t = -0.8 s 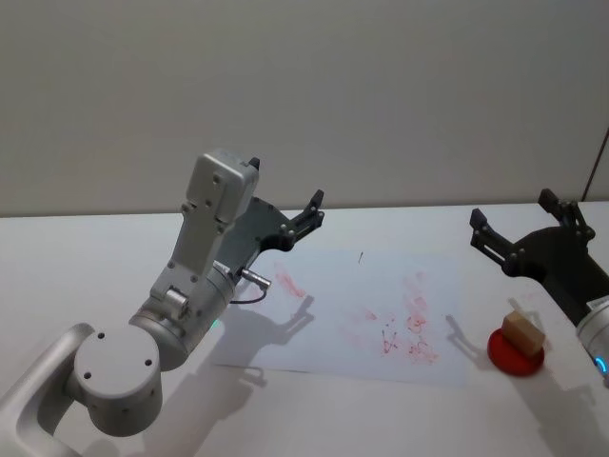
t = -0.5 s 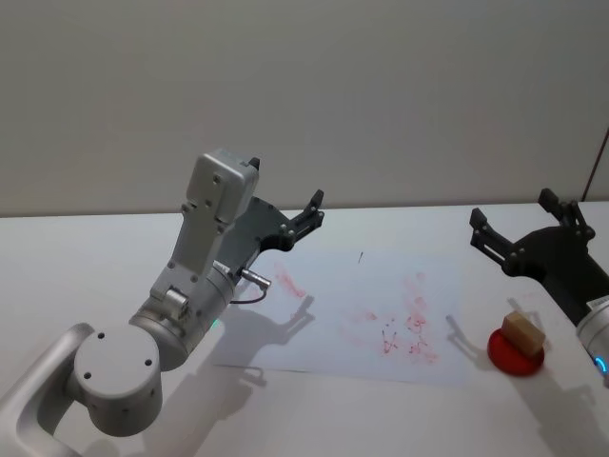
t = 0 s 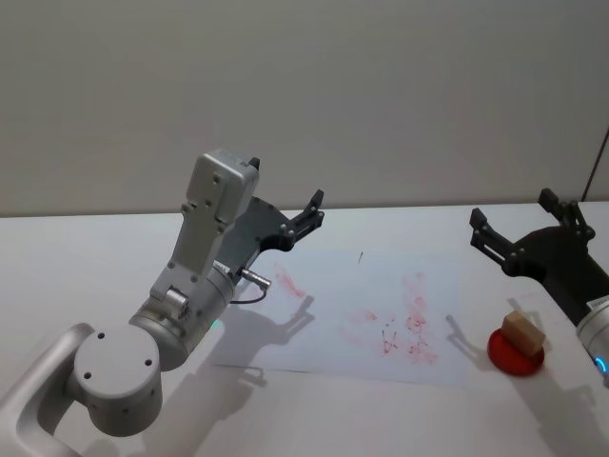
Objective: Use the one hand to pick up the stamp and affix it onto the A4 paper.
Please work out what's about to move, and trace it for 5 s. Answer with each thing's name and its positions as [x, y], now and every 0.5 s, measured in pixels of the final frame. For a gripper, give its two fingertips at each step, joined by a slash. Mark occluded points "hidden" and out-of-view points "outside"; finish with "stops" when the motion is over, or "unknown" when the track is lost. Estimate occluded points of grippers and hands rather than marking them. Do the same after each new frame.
wooden block stamp: [522, 333] [522, 333] [522, 333] [522, 333] [522, 333] [522, 333] [522, 333] [523, 333] [521, 334] [517, 324] [470, 281]
robot's right gripper: [475, 218]/[539, 199] [475, 218]/[539, 199] [482, 220]/[546, 200] [504, 260]/[566, 238] [509, 306]/[567, 280] [502, 330]/[557, 301] [494, 340]/[547, 311] [495, 339]/[535, 316] [507, 333]/[523, 324] [508, 329]/[520, 323] [467, 280]/[479, 273]

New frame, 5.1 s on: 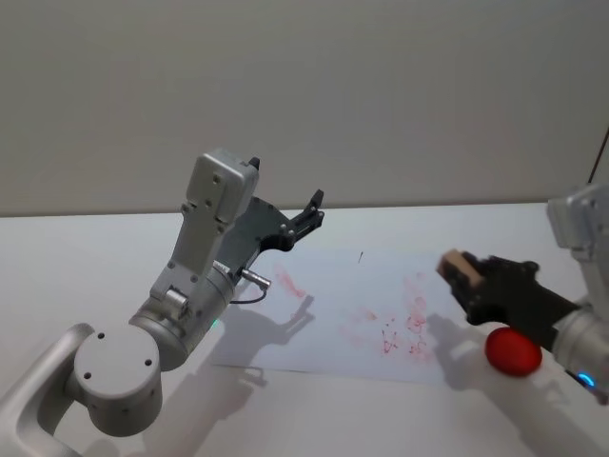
wooden block stamp: [459, 271] [406, 279] [381, 302] [371, 322] [371, 328] [371, 287] [436, 260] [496, 270] [514, 293] [514, 311] [515, 328]
robot's right gripper: [453, 273]/[465, 266] [396, 279]/[407, 271] [370, 301]/[380, 294] [360, 323]/[370, 316] [363, 331]/[373, 324] [358, 296]/[369, 290] [419, 240]/[431, 235] [497, 271]/[509, 266] [509, 295]/[522, 290] [520, 321]/[532, 315] [506, 327]/[518, 321]

